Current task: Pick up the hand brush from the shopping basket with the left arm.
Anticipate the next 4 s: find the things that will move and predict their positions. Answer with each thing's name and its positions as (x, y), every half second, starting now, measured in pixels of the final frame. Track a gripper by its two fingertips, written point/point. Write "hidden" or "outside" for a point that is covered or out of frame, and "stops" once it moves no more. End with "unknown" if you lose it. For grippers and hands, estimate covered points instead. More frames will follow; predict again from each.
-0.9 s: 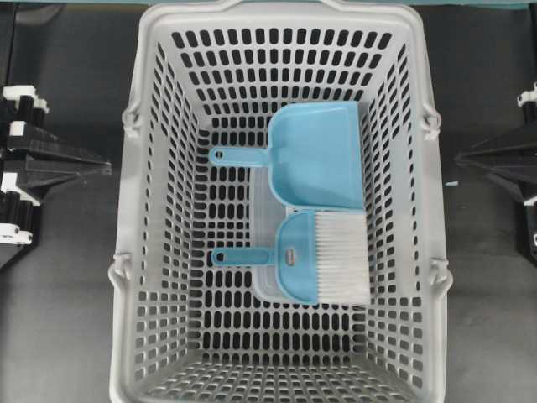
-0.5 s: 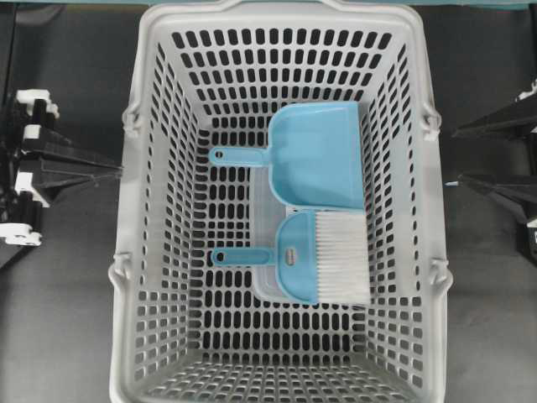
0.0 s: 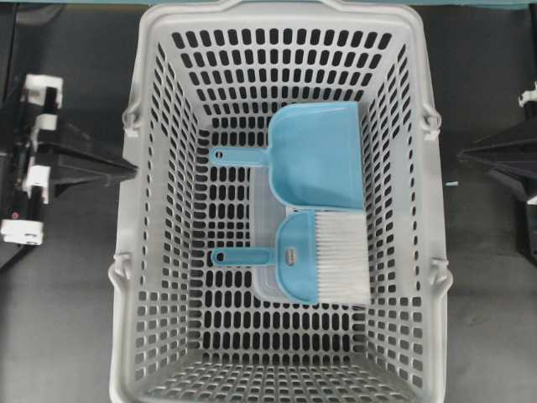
blue hand brush with white bristles: (305, 257) (305, 257) (305, 257) (306, 257) (306, 257) (307, 257) (307, 253) (315, 248) (325, 231)
robot's left gripper: (146, 170)/(145, 176) (198, 188)/(198, 198) (246, 207)/(244, 274) (247, 233)/(247, 295) (240, 238)/(239, 295) (243, 243)/(242, 283) (246, 246)/(245, 267) (261, 232)/(259, 256) (274, 212)/(270, 239)
robot's right gripper: (478, 170)/(477, 154) (474, 202)/(470, 134) (477, 201)/(473, 133) stops

